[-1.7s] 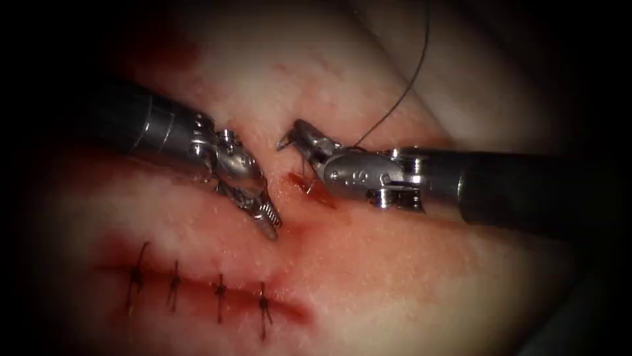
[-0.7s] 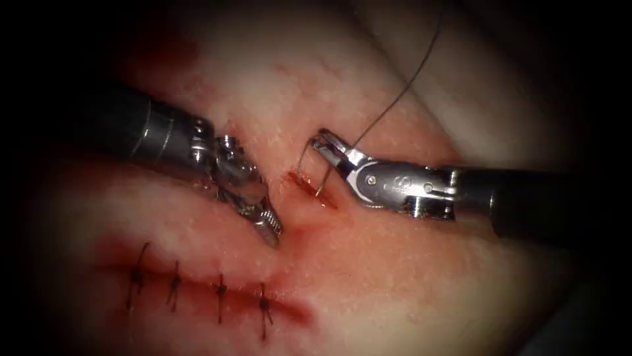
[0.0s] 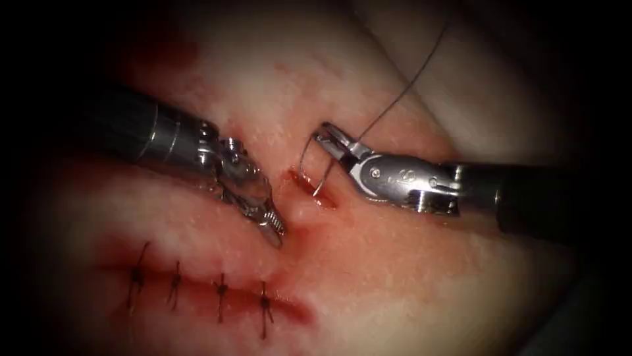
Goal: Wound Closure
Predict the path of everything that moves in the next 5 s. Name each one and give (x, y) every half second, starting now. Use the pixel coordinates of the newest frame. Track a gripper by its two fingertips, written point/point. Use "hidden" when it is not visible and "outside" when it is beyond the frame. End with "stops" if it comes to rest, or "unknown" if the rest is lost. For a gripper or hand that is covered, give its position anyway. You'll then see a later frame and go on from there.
curved suture needle: (318, 186) (313, 189) (302, 196) (287, 207) (300, 199) (312, 190) (315, 187) (315, 187) (315, 187) (308, 190) (288, 195)
grey suture thread: (385, 110) (382, 113) (379, 117) (374, 122) (369, 128) (368, 133) (370, 136) (371, 136) (371, 136) (367, 132) (366, 133)
left gripper: (283, 232)/(279, 246) (283, 232)/(278, 245) (277, 228)/(272, 242) (269, 223)/(263, 237) (269, 217)/(263, 231) (276, 212)/(264, 229) (288, 207)/(276, 225) (296, 211)/(283, 231) (300, 216)/(287, 237) (302, 203)/(295, 217) (285, 191)/(282, 197)
right gripper: (324, 125)/(315, 135) (318, 127)/(309, 137) (306, 141)/(297, 151) (290, 164)/(280, 173) (305, 170)/(283, 197) (322, 177)/(303, 206) (332, 182)/(314, 212) stops

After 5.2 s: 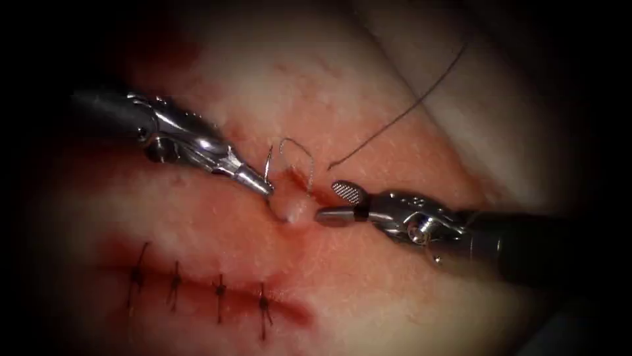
curved suture needle: (278, 198) (259, 218) (254, 191) (242, 163) (225, 144) (231, 138) (219, 160) (201, 134) (182, 107) (175, 98) (177, 104)
grey suture thread: (367, 136) (382, 131) (379, 132) (370, 132) (361, 131) (338, 131) (312, 163) (316, 141) (320, 119) (322, 111) (322, 130)
left gripper: (274, 189)/(271, 194) (245, 207)/(241, 213) (225, 186)/(218, 194) (207, 162)/(198, 172) (194, 146)/(185, 158) (199, 141)/(190, 154) (173, 149)/(165, 160) (153, 125)/(146, 133) (132, 101)/(128, 107) (124, 91)/(120, 97) (127, 98)/(123, 103)
right gripper: (332, 185)/(315, 216) (331, 186)/(314, 216) (332, 191)/(314, 225) (319, 190)/(300, 228) (297, 184)/(275, 222) (292, 203)/(286, 211) (247, 264)/(241, 273) (267, 232)/(255, 256) (288, 201)/(270, 240) (294, 195)/(283, 218) (286, 227)/(280, 236)

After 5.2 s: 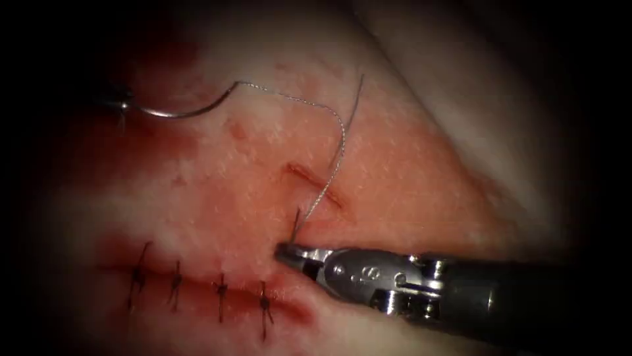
curved suture needle: (178, 108) (151, 147) (132, 156) (107, 151) (95, 143) (109, 146) (119, 151) (132, 157) (159, 168) (166, 133) (160, 101)
grey suture thread: (322, 143) (298, 190) (316, 188) (284, 202) (273, 194) (283, 196) (287, 195) (295, 190) (311, 188) (286, 105) (290, 99)
left gripper: (129, 102)/(124, 108) (102, 132)/(97, 138) (83, 139)/(78, 145) (60, 135)/(55, 141) (50, 130)/(45, 135) (63, 129)/(58, 134) (72, 133)/(67, 139) (87, 138)/(82, 144) (121, 152)/(115, 159) (136, 149)/(127, 170) (117, 113)/(100, 139)
right gripper: (280, 245)/(275, 254) (244, 291)/(239, 300) (368, 221)/(350, 271) (378, 155)/(354, 199) (361, 141)/(337, 179) (352, 126)/(330, 148) (341, 127)/(334, 135) (351, 116)/(343, 127) (383, 116)/(366, 141) (392, 123)/(369, 156) (391, 125)/(369, 158)

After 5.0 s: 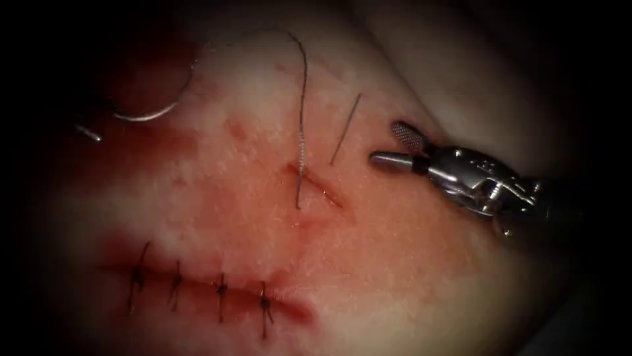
curved suture needle: (160, 101) (146, 146) (160, 152) (173, 157) (176, 158) (177, 158) (175, 157) (164, 150) (154, 143) (137, 153) (157, 168)
grey suture thread: (290, 99) (269, 107) (273, 108) (278, 109) (279, 111) (279, 111) (279, 111) (279, 110) (279, 109) (275, 114) (295, 132)
left gripper: (117, 113)/(100, 139) (120, 163)/(102, 194) (120, 166)/(106, 198) (120, 169)/(110, 202) (132, 116)/(129, 149) (183, 62)/(190, 89) (205, 74)/(212, 98) (202, 78)/(204, 93) (199, 82)/(197, 89) (189, 95)/(187, 101) (213, 119)/(211, 126)
right gripper: (391, 125)/(369, 158) (388, 126)/(364, 161) (336, 133)/(310, 174) (284, 140)/(256, 186) (273, 143)/(245, 192) (273, 147)/(245, 195) (275, 148)/(247, 198) (280, 149)/(253, 198) (285, 149)/(259, 199) (340, 141)/(330, 159) (309, 144)/(303, 152)

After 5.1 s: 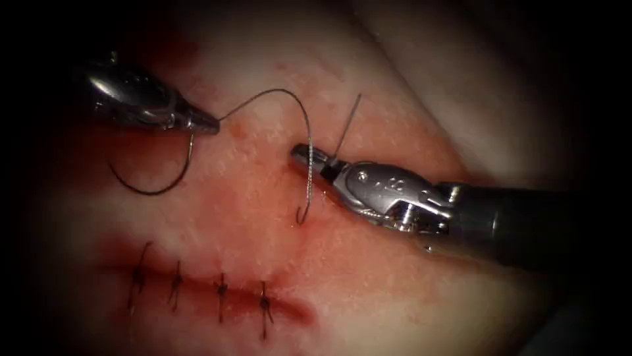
curved suture needle: (163, 171) (179, 185) (173, 175) (168, 166) (169, 146) (185, 147) (200, 155) (207, 158) (204, 173) (205, 189) (214, 195)
grey suture thread: (300, 136) (316, 154) (310, 157) (304, 159) (299, 158) (299, 163) (299, 169) (306, 165) (326, 167) (330, 172) (334, 172)
left gripper: (219, 125)/(217, 132) (255, 156)/(253, 163) (251, 143)/(249, 151) (248, 130)/(245, 138) (249, 109)/(245, 119) (266, 115)/(263, 124) (276, 129)/(274, 136) (281, 134)/(278, 141) (283, 154)/(280, 161) (287, 172)/(284, 179) (295, 179)/(292, 186)
right gripper: (298, 145)/(291, 153) (275, 141)/(269, 149) (273, 137)/(259, 158) (271, 133)/(250, 167) (270, 132)/(242, 177) (260, 139)/(235, 184) (253, 143)/(230, 190) (267, 133)/(242, 179) (314, 127)/(285, 170) (333, 132)/(301, 156) (349, 137)/(317, 157)

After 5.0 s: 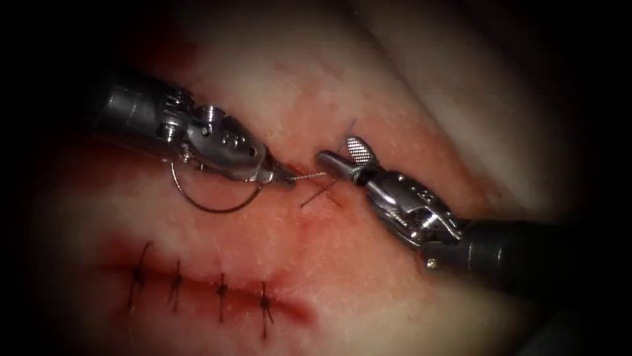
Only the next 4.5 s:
curved suture needle: (214, 195) (220, 192) (214, 188) (231, 119) (266, 71) (306, 27) (297, 10) (299, 7) (303, 8) (297, 10)
grey suture thread: (334, 172) (338, 167) (334, 164) (325, 149) (330, 140) (338, 132) (326, 145) (313, 153) (311, 155) (319, 154)
left gripper: (295, 179)/(292, 186) (306, 173)/(303, 180) (298, 165)/(295, 171) (305, 96)/(301, 102) outside outside outside outside outside outside
right gripper: (349, 137)/(317, 157) (358, 132)/(327, 145) (348, 120)/(340, 126) (330, 135)/(323, 141) (313, 166)/(305, 172) (296, 201)/(287, 208) (258, 231)/(249, 238) (228, 249)/(220, 256) (224, 257)/(211, 268) (236, 262)/(214, 284)

